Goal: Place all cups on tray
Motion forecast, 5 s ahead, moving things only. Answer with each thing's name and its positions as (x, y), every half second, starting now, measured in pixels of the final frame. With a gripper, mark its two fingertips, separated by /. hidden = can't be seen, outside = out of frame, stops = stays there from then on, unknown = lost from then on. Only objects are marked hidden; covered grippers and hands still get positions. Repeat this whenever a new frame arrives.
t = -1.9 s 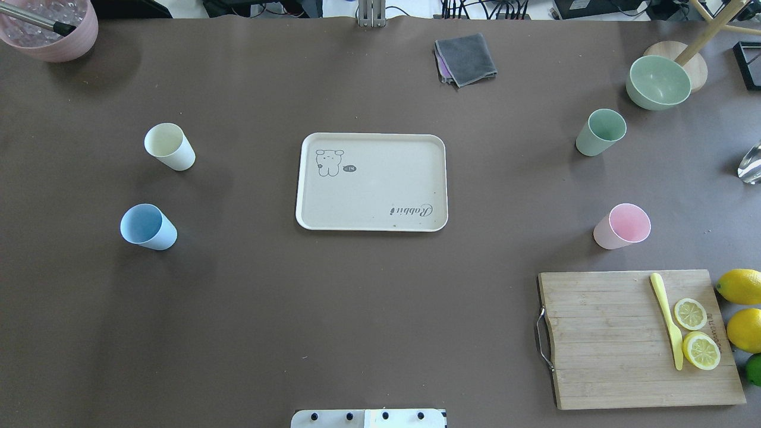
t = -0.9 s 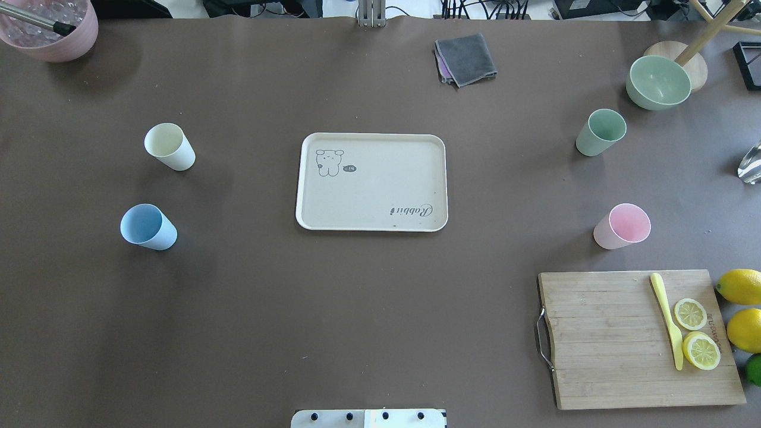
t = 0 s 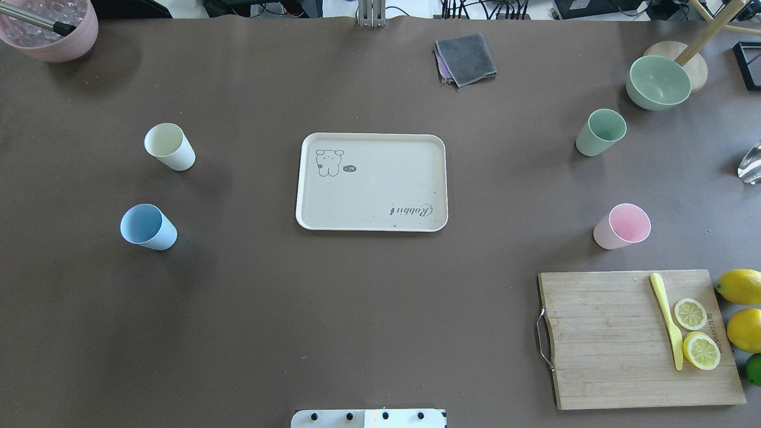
cream cup: (170, 146) (170, 146) (170, 146) (170, 146) (170, 146) (170, 146) (172, 146) (236, 133) (289, 130) (317, 141) (322, 146)
robot's left gripper: outside outside outside (56, 104)/(94, 105) (119, 124)/(156, 126) (135, 134)/(165, 137) (159, 139)/(163, 140) (202, 120)/(203, 120) (285, 133)/(287, 133) (303, 143)/(305, 143) (287, 133)/(313, 131)
robot's right gripper: outside outside (663, 103)/(712, 99) (627, 107)/(674, 104) (625, 108)/(673, 105) (625, 108)/(673, 105) (625, 108)/(673, 105) (627, 110)/(674, 107) (629, 112)/(676, 109) (628, 113)/(675, 110) (628, 120)/(675, 118)

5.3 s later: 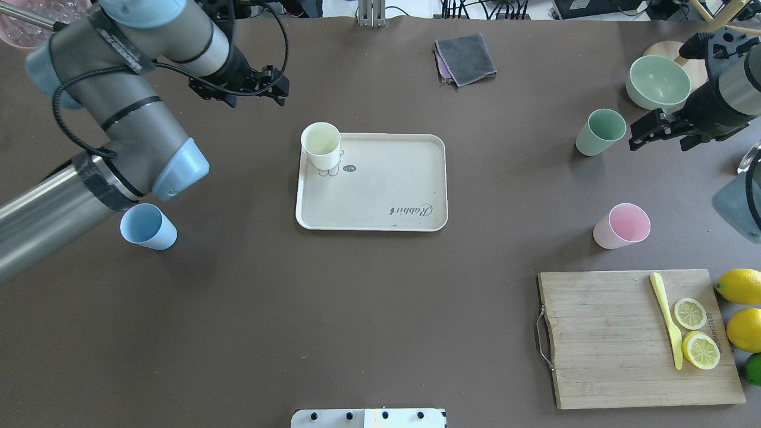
pink cup: (622, 226) (622, 226) (622, 225) (621, 222) (592, 208) (532, 183) (457, 190) (425, 203) stops
robot's left gripper: (238, 103)/(281, 102) (174, 84)/(220, 87) (169, 84)/(215, 88) (169, 87)/(216, 91) (169, 89)/(215, 93) (131, 111)/(177, 119) (93, 136)/(140, 145) (90, 137)/(137, 146) (89, 139)/(137, 147) (77, 161)/(124, 169) (98, 209)/(141, 214)
robot's right gripper: (630, 144)/(678, 143) (646, 201)/(692, 198) (629, 217)/(669, 215) (629, 219)/(639, 218) (610, 210)/(611, 210) (538, 180)/(540, 180) (466, 189)/(468, 189) (439, 205)/(441, 205) (423, 194)/(441, 196) (440, 138)/(485, 148) (521, 87)/(569, 93)

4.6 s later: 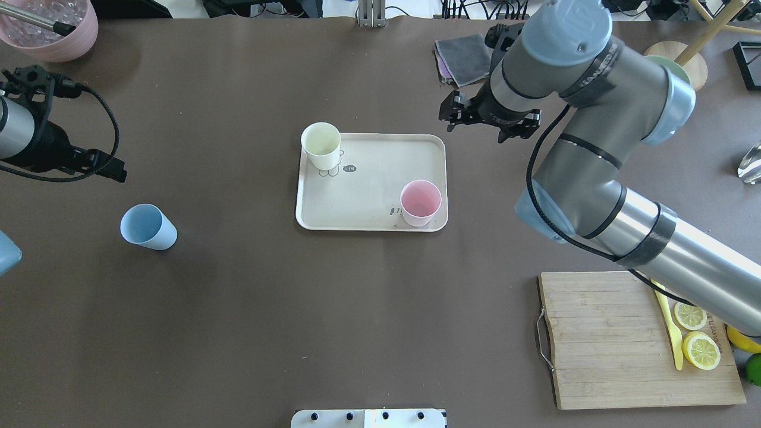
blue cup: (149, 227) (149, 227) (152, 226) (182, 210) (226, 197) (309, 197) (324, 201) stops
robot's left gripper: (77, 171)/(123, 179) (102, 214)/(144, 220) (114, 223)/(147, 228) (147, 222)/(152, 223) (212, 191)/(214, 191) (295, 198)/(297, 198) (307, 199)/(309, 199) (300, 194)/(319, 195) (227, 135)/(272, 134) (118, 103)/(163, 111) (107, 102)/(151, 111)
robot's right gripper: (454, 123)/(501, 132) (537, 81)/(585, 85) (568, 74)/(616, 76) (615, 76)/(662, 73) (643, 86)/(688, 82) (642, 89)/(687, 85) (639, 91)/(683, 87) (633, 95)/(676, 90) (621, 100)/(664, 94) (610, 116)/(648, 110) (602, 132)/(634, 127)

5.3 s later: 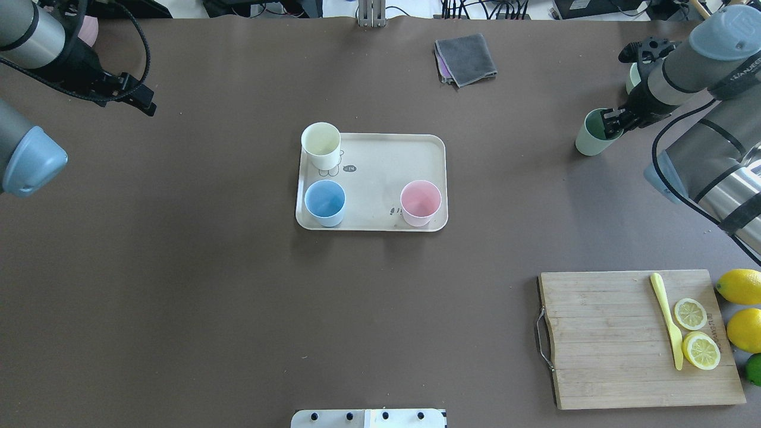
green cup: (599, 132) (550, 119) (445, 128) (416, 152) stops
robot's left gripper: (107, 102)/(151, 111) (106, 103)/(150, 112) (101, 108)/(145, 116) (101, 108)/(146, 117) (97, 106)/(141, 114) (11, 88)/(59, 103) outside outside outside outside outside
robot's right gripper: (604, 131)/(614, 130) (550, 119)/(551, 119) (454, 134)/(455, 134) (425, 149)/(435, 151) (427, 121)/(467, 129) (552, 84)/(596, 83) (715, 78)/outside outside outside outside outside

